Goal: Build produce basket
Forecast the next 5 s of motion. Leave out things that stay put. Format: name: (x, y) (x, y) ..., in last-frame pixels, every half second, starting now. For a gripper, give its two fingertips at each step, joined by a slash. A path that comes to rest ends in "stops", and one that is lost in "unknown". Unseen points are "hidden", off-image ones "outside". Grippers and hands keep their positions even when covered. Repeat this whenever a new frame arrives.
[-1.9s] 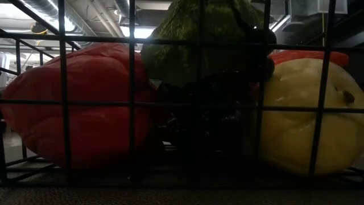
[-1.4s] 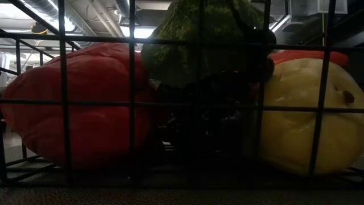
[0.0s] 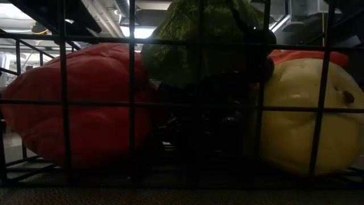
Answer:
left gripper: (94, 43)/(101, 30) (99, 62)/(107, 49) (103, 71)/(112, 60) (104, 75)/(113, 63) (103, 78)/(113, 67) (102, 79)/(113, 67) (102, 79)/(113, 68) (101, 88)/(112, 79) (99, 98)/(111, 91) (98, 103)/(110, 96) (98, 104)/(110, 97)
right gripper: outside (233, 37)/(245, 46) (222, 48)/(235, 57) (224, 58)/(238, 66) outside (242, 46)/(259, 51) (253, 66)/(270, 72) (264, 85)/(282, 90) (274, 100)/(289, 104) (267, 88)/(278, 91) (253, 65)/(264, 69)

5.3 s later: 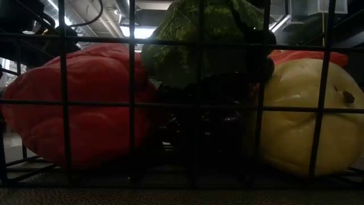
right gripper: outside outside outside outside outside (176, 5)/(191, 11) outside outside (236, 20)/(250, 28) (259, 49)/(271, 57) (276, 80)/(287, 87)

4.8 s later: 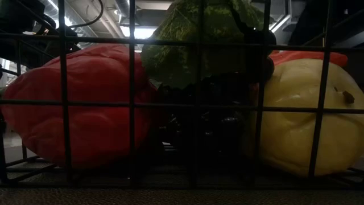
right gripper: (276, 71)/(287, 79) (276, 94)/(287, 100) (276, 100)/(287, 104) stops

